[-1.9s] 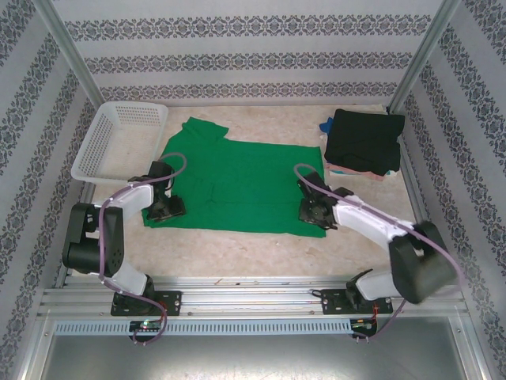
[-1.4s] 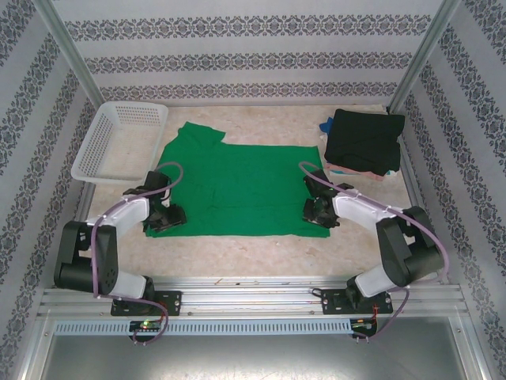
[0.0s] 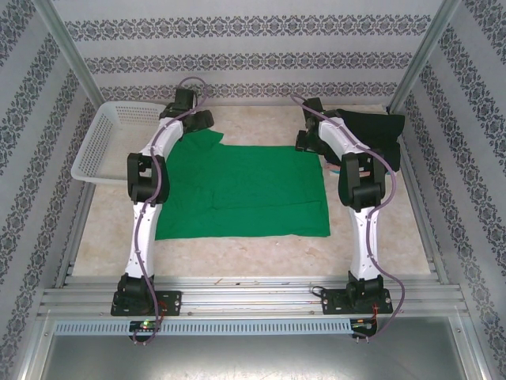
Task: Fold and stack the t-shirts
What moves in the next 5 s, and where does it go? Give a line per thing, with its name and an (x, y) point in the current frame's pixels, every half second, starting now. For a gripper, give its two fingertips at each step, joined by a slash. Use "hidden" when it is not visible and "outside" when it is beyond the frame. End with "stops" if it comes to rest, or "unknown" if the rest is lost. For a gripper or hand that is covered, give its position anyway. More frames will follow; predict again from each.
green t-shirt: (235, 188) (235, 188) (235, 188) (235, 186) (237, 195) (239, 203) (239, 203) (239, 203) (239, 193) (239, 206) (239, 206)
robot's left gripper: (189, 126)/(206, 121) (183, 131)/(197, 126) (194, 129)/(195, 129) (195, 116)/(195, 116) (191, 155)/(191, 155) (185, 198)/(185, 198) (186, 205)/(186, 205) (187, 175)/(187, 175) (178, 149)/(178, 149) (170, 200)/(171, 200) (171, 209)/(171, 209)
robot's right gripper: (302, 149)/(316, 152) (304, 153)/(315, 156) (308, 153)/(308, 153) (309, 154)/(309, 154) (307, 170)/(308, 170) (313, 182)/(322, 185) (311, 178)/(320, 181) (315, 168)/(316, 168) (317, 147)/(317, 147) (319, 176)/(320, 176) (317, 188)/(318, 189)

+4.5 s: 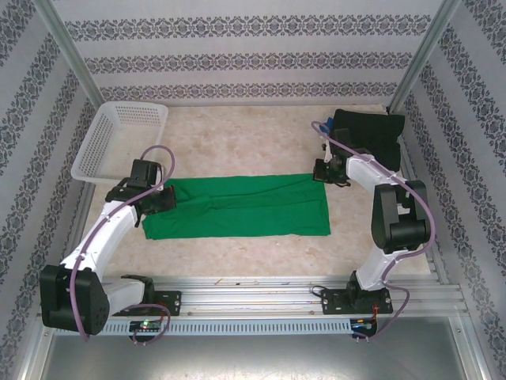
green t-shirt: (239, 206) (239, 206) (239, 206) (236, 190) (237, 197) (237, 204) stops
robot's left gripper: (170, 200)/(171, 200) (171, 209)/(171, 209) (172, 204)/(172, 204) (175, 133)/(176, 133) (168, 193)/(168, 193) (168, 210)/(168, 210) (168, 210)/(168, 210) (170, 211)/(170, 211) (171, 211)/(171, 211) (172, 209)/(173, 209) (158, 209)/(171, 205)
robot's right gripper: (319, 176)/(320, 176) (317, 189)/(318, 189) (318, 192)/(319, 192) (316, 149)/(317, 150) (316, 188)/(317, 188) (317, 195)/(319, 196) (319, 195)/(326, 197) (315, 182)/(323, 184) (322, 172)/(322, 172) (317, 169)/(326, 170) (302, 202)/(311, 204)

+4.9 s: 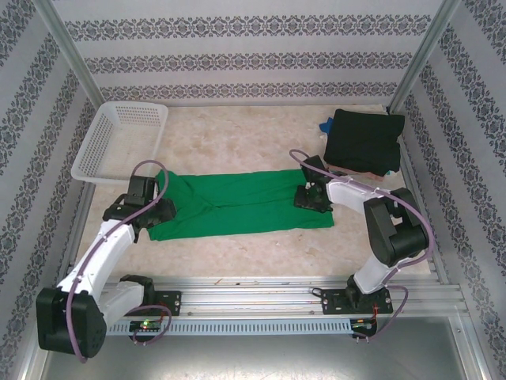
green t-shirt: (240, 203) (240, 203) (240, 203) (240, 203) (240, 203) (240, 203) (240, 203) (240, 203) (242, 196) (253, 190) (253, 191)
robot's left gripper: (161, 212)/(171, 209) (181, 207)/(193, 206) (189, 231)/(200, 229) (195, 209)/(210, 208) (207, 214)/(220, 212) (202, 200)/(221, 197) (211, 215)/(227, 213) (191, 205)/(213, 202) (199, 183)/(221, 179) (224, 143)/(246, 141) (213, 137)/(236, 136)
robot's right gripper: (299, 203)/(308, 205) (308, 199)/(317, 202) (305, 203)/(314, 206) (304, 201)/(313, 204) (300, 200)/(310, 202) (293, 192)/(304, 194) (290, 193)/(304, 195) (287, 172)/(301, 174) (284, 198)/(297, 198) (274, 227)/(287, 227) (281, 217)/(293, 216)

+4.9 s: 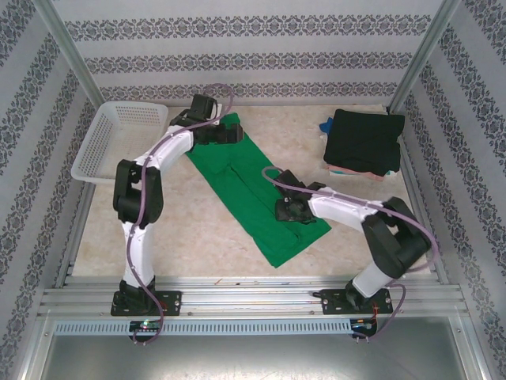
green t-shirt: (253, 190) (254, 194) (253, 195) (253, 195) (253, 195) (253, 195) (253, 195) (253, 195) (253, 195) (253, 193) (252, 180)
robot's left gripper: (214, 137)/(237, 136) (226, 142)/(246, 139) (250, 133)/(268, 131) (210, 150)/(234, 150) (203, 257)/(223, 258) (216, 263)/(231, 264) (219, 262)/(231, 262) (233, 258)/(245, 258) (226, 265)/(236, 265) (236, 259)/(236, 259) (228, 207)/(228, 207)
robot's right gripper: (281, 214)/(294, 214) (270, 230)/(281, 230) (263, 231)/(277, 231) (296, 239)/(308, 241) (296, 258)/(307, 260) (293, 262)/(303, 263) (291, 259)/(300, 261) (291, 259)/(301, 261) (294, 260)/(301, 261) (295, 257)/(296, 257) (286, 196)/(287, 196)

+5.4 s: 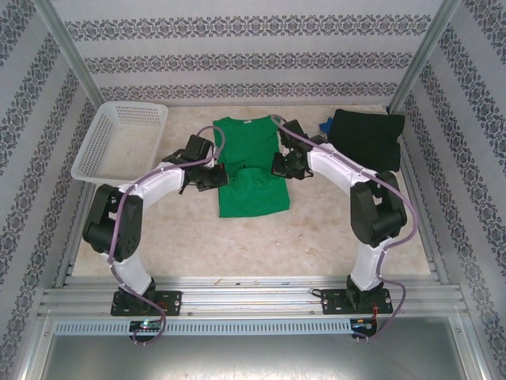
robot's left gripper: (225, 182)/(225, 182) (221, 176)/(221, 176) (220, 174)/(224, 172) (219, 168)/(224, 166) (230, 167)/(234, 166) (230, 184)/(234, 183) (230, 212)/(234, 211) (226, 196)/(231, 195) (225, 204)/(230, 203) (213, 207)/(225, 204) (216, 213)/(223, 210)
robot's right gripper: (279, 173)/(279, 173) (277, 167)/(278, 167) (277, 163)/(282, 165) (265, 164)/(272, 165) (274, 166)/(281, 168) (256, 184)/(263, 185) (271, 197)/(278, 199) (273, 195)/(281, 197) (280, 197)/(288, 200) (277, 206)/(289, 208) (277, 207)/(287, 210)

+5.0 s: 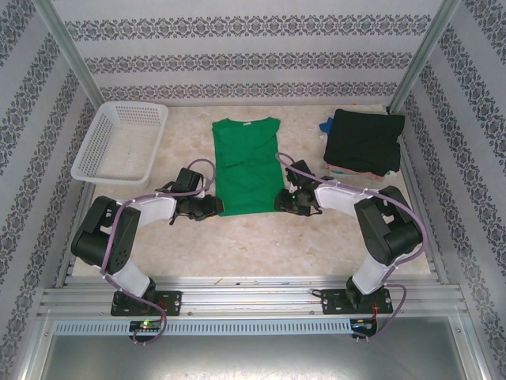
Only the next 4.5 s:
green t-shirt: (248, 167) (245, 174) (242, 182) (241, 183) (242, 179) (242, 176) stops
robot's left gripper: (215, 213)/(223, 210) (225, 213)/(225, 213) (217, 221)/(217, 221) (216, 195)/(216, 195) (212, 179)/(213, 179) (209, 165)/(212, 163) (198, 161)/(206, 157) (213, 162)/(220, 158) (204, 168)/(211, 165) (228, 205)/(242, 203)
robot's right gripper: (277, 207)/(287, 210) (279, 206)/(280, 206) (280, 211)/(281, 211) (274, 186)/(275, 186) (269, 157)/(269, 157) (266, 147)/(266, 147) (263, 136)/(269, 138) (250, 143)/(257, 145) (265, 143)/(273, 146) (245, 135)/(254, 137)

